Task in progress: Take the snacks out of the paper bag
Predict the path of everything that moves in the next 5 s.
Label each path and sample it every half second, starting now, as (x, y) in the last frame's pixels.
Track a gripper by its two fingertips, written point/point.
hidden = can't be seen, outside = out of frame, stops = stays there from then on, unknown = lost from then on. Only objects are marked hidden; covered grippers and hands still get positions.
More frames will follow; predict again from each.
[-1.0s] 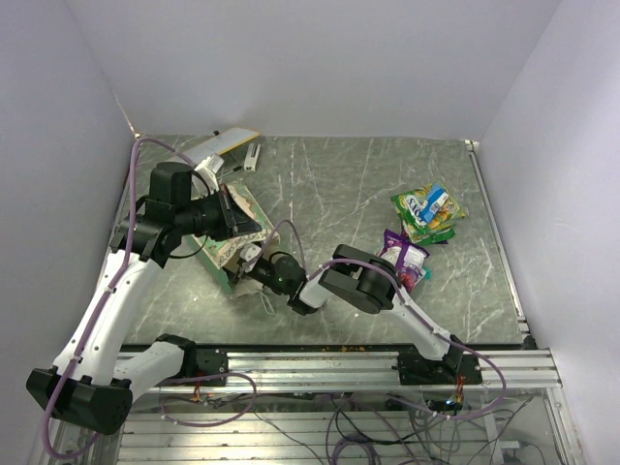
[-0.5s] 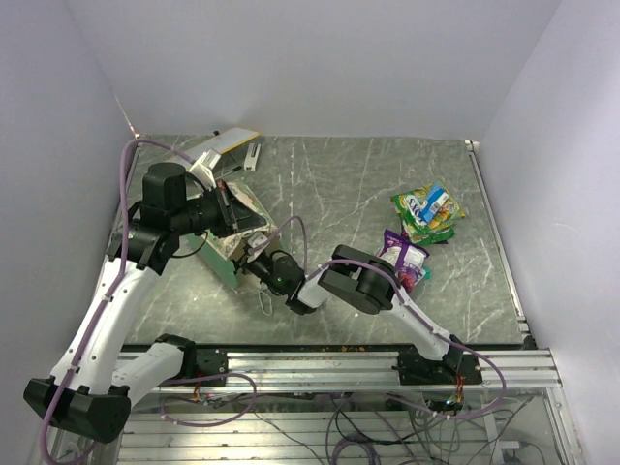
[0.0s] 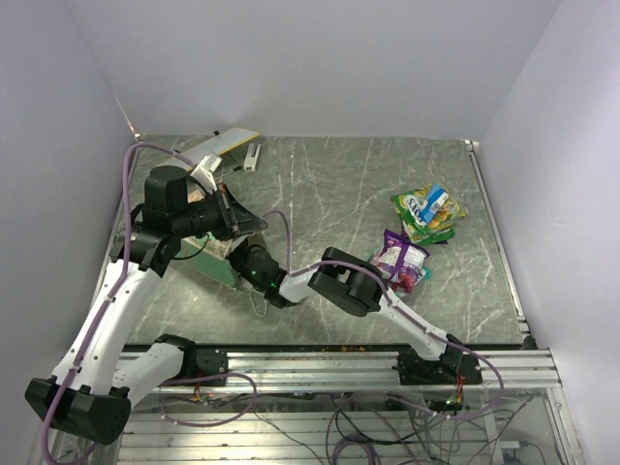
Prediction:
green patterned paper bag: (220, 240) (221, 251) (222, 258) (220, 261) (219, 259) (218, 257) (220, 259) (223, 255) (223, 246) stops
red snack packet: hidden hidden hidden (247, 268) (242, 269) hidden (254, 263) (272, 273) (321, 241) (383, 239) hidden
robot's left gripper: (266, 224)/(268, 223) (253, 234)/(255, 232) (251, 237)/(254, 235) (258, 227)/(260, 225) (260, 227)/(262, 226) (259, 227)/(261, 225) (258, 225)/(260, 223) (258, 210)/(261, 208) (255, 198)/(258, 196) (252, 190)/(255, 189) (254, 189)/(257, 187)
robot's right gripper: (203, 248)/(220, 233) (232, 245)/(233, 244) (253, 260)/(254, 259) (252, 271)/(259, 259) (228, 270)/(246, 244) (242, 266)/(250, 255) (258, 272)/(263, 264) (282, 285)/(287, 277) (323, 263)/(330, 257) (381, 253)/(390, 253) (397, 265)/(407, 267)

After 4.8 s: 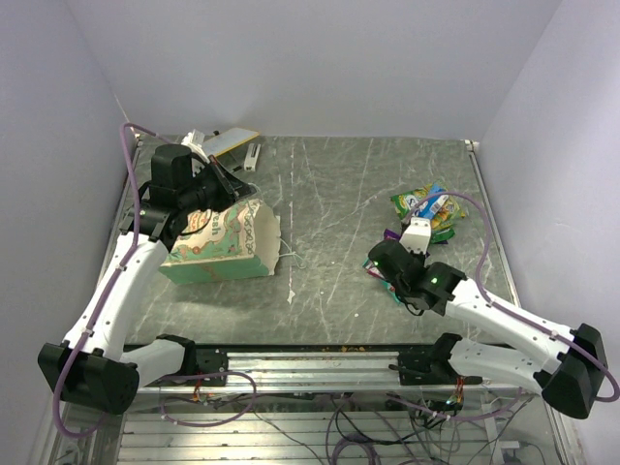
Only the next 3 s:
green patterned paper bag: (223, 243) (223, 242) (239, 231) (301, 217) (334, 220) (326, 232) (326, 234)
robot's left gripper: (253, 190)/(256, 188) (255, 188)/(257, 187) (263, 182)/(265, 180) (310, 139)/(311, 137) (287, 183)/(288, 181) (282, 172)/(283, 170) (268, 190)/(285, 174)
robot's right gripper: (396, 264)/(405, 265) (395, 266)/(410, 268) (377, 241)/(416, 243) (367, 190)/(409, 193) (380, 176)/(422, 182) (384, 179)/(426, 187) (376, 171)/(419, 178)

